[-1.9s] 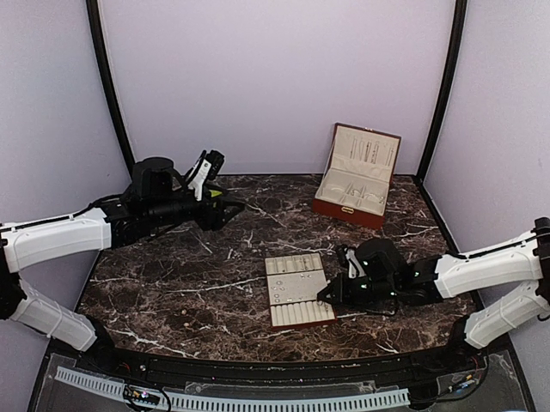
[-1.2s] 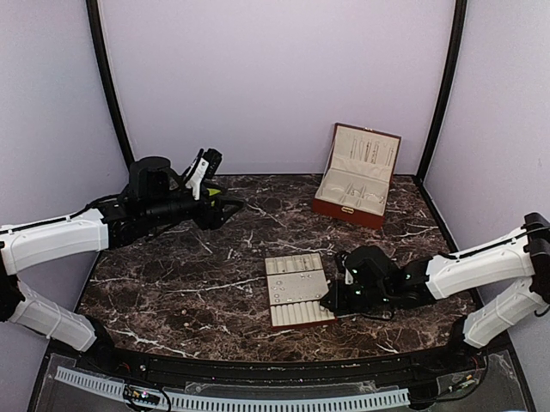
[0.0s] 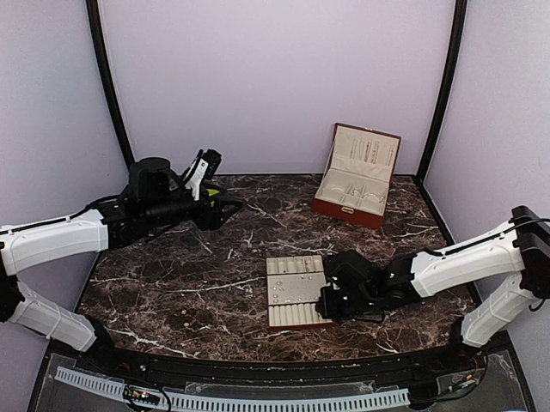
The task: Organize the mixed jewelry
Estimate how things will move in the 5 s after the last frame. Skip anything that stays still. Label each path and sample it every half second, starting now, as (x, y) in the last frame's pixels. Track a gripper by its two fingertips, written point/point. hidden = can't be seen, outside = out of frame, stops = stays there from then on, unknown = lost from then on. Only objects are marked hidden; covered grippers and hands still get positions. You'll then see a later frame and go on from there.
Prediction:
robot's left gripper: (225, 191)/(241, 204) (225, 191)/(240, 203) (224, 190)/(240, 202) (224, 190)/(240, 202) (224, 190)/(240, 202) (223, 189)/(239, 202) (213, 184)/(234, 197) (191, 180)/(212, 186) stops
robot's right gripper: (317, 308)/(320, 308) (316, 300)/(318, 300) (317, 305)/(317, 305) (317, 308)/(318, 308) (316, 311)/(316, 311) (317, 310)/(318, 310) (338, 259)/(349, 259) (371, 254)/(379, 254) (367, 258)/(374, 258) (366, 259)/(371, 259) (365, 258)/(366, 258)

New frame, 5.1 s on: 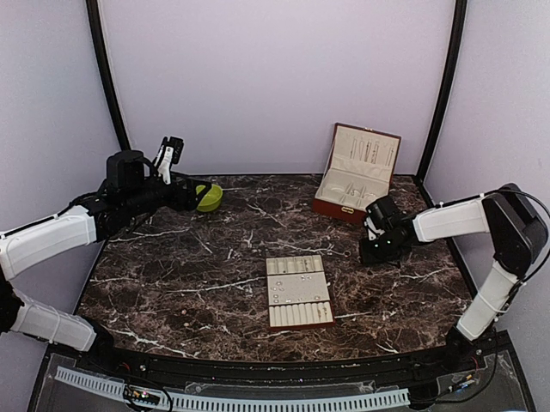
ornate gold ring: (364, 262) (361, 256) (346, 250) (315, 244) (303, 231) (303, 227) (304, 227) (306, 227) (307, 227) (306, 226) (301, 226)
robot's left gripper: (189, 178)/(210, 185) (190, 180)/(210, 186) (223, 192)/(240, 196) (272, 231)/(282, 230) (283, 238)/(288, 240) (292, 236)/(294, 240) (298, 228)/(303, 233) (299, 227)/(304, 230) stops
robot's right gripper: (364, 258)/(365, 258) (363, 258)/(364, 258) (346, 247)/(346, 247) (317, 245)/(317, 245) (304, 232)/(304, 232) (303, 229)/(304, 229) (310, 223)/(310, 223) (310, 225)/(310, 225) (309, 228)/(309, 228) (309, 228)/(309, 228) (313, 225)/(313, 225)

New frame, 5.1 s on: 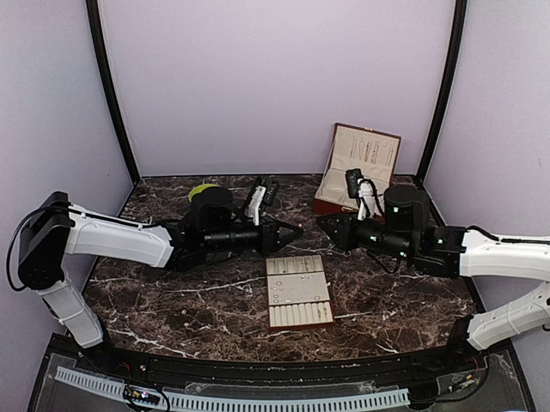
ornate gold ring: (300, 226) (292, 241) (290, 248) (290, 251) (291, 255) (291, 257) (290, 258) (290, 258) (290, 250) stops
robot's left gripper: (300, 231)/(301, 231) (289, 244)/(289, 245) (286, 255)/(285, 255) (287, 259)/(287, 259) (288, 262)/(288, 262) (288, 263)/(287, 263) (287, 262)/(287, 262) (285, 260)/(284, 260) (285, 255)/(285, 255) stops
robot's right gripper: (318, 219)/(321, 219) (320, 231)/(324, 228) (299, 251)/(298, 248) (296, 255)/(294, 252) (295, 253)/(293, 248) (293, 255)/(290, 252) (292, 256)/(291, 254) (291, 253)/(291, 253) (292, 246)/(292, 246) (297, 244)/(297, 244) (296, 250)/(296, 247)

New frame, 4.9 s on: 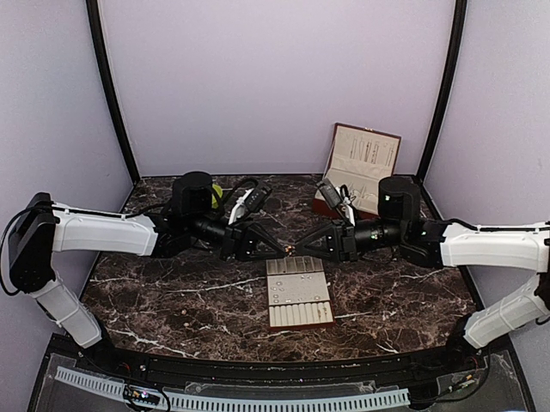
ornate gold ring: (289, 249) (287, 250) (287, 248) (288, 243) (296, 230) (297, 228) (296, 227) (294, 230) (294, 230) (288, 234) (288, 251)
robot's left gripper: (284, 254)/(284, 255) (283, 255)/(283, 255) (283, 254)/(283, 254) (283, 252)/(282, 252) (286, 237)/(285, 249) (287, 231)/(290, 236) (290, 233)/(292, 237) (292, 234)/(293, 236) (293, 235)/(293, 235) (286, 239)/(286, 239) (285, 258)/(285, 258)
robot's right gripper: (297, 249)/(297, 246) (294, 256)/(293, 253) (290, 254)/(289, 252) (291, 253)/(291, 252) (300, 237)/(300, 237) (299, 235)/(299, 234) (298, 235)/(298, 235) (297, 238)/(297, 238) (296, 239)/(296, 239) (302, 234)/(307, 230) (297, 250)/(301, 245)

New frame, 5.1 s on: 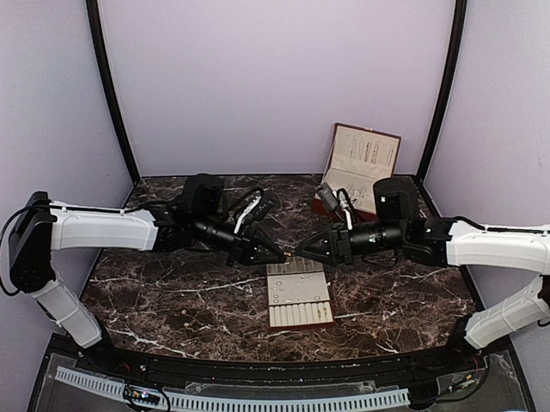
ornate gold ring: (288, 254) (288, 256) (291, 260) (308, 279) (315, 307) (313, 310) (312, 311) (311, 313) hidden hidden (311, 314)
robot's left gripper: (285, 259)/(285, 259) (285, 260)/(285, 260) (285, 258)/(284, 261) (268, 224)/(273, 238) (242, 202)/(256, 212) (239, 201)/(254, 211) stops
robot's right gripper: (296, 253)/(300, 248) (289, 264)/(291, 262) (289, 261)/(289, 261) (310, 275)/(310, 275) (319, 313)/(319, 313) (314, 311)/(315, 311) (318, 312)/(318, 312) (314, 314)/(314, 314) (311, 318)/(311, 318) (303, 317)/(317, 316) (313, 297)/(318, 296)

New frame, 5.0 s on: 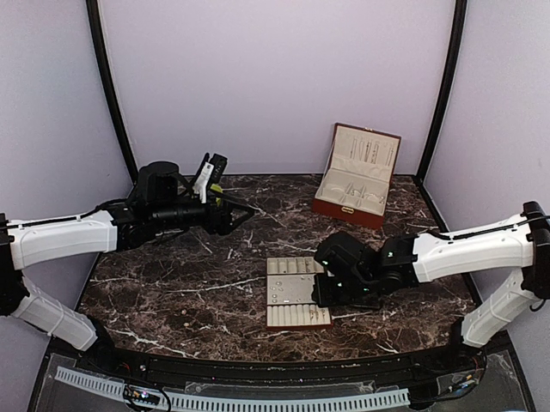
robot's left gripper: (237, 202)/(253, 212) (237, 201)/(253, 211) (237, 202)/(252, 211) (237, 202)/(252, 212) (237, 202)/(252, 212) (236, 202)/(252, 212) (222, 194)/(240, 202) (204, 188)/(224, 194) (198, 187)/(219, 193) stops
robot's right gripper: (313, 297)/(318, 297) (310, 303)/(313, 303) (310, 308)/(311, 308) (310, 312)/(311, 312) (307, 314)/(308, 314) (309, 312)/(313, 311) (342, 255)/(355, 256) (354, 243)/(364, 243) (355, 245)/(363, 244) (351, 245)/(357, 245) (348, 250)/(353, 250)

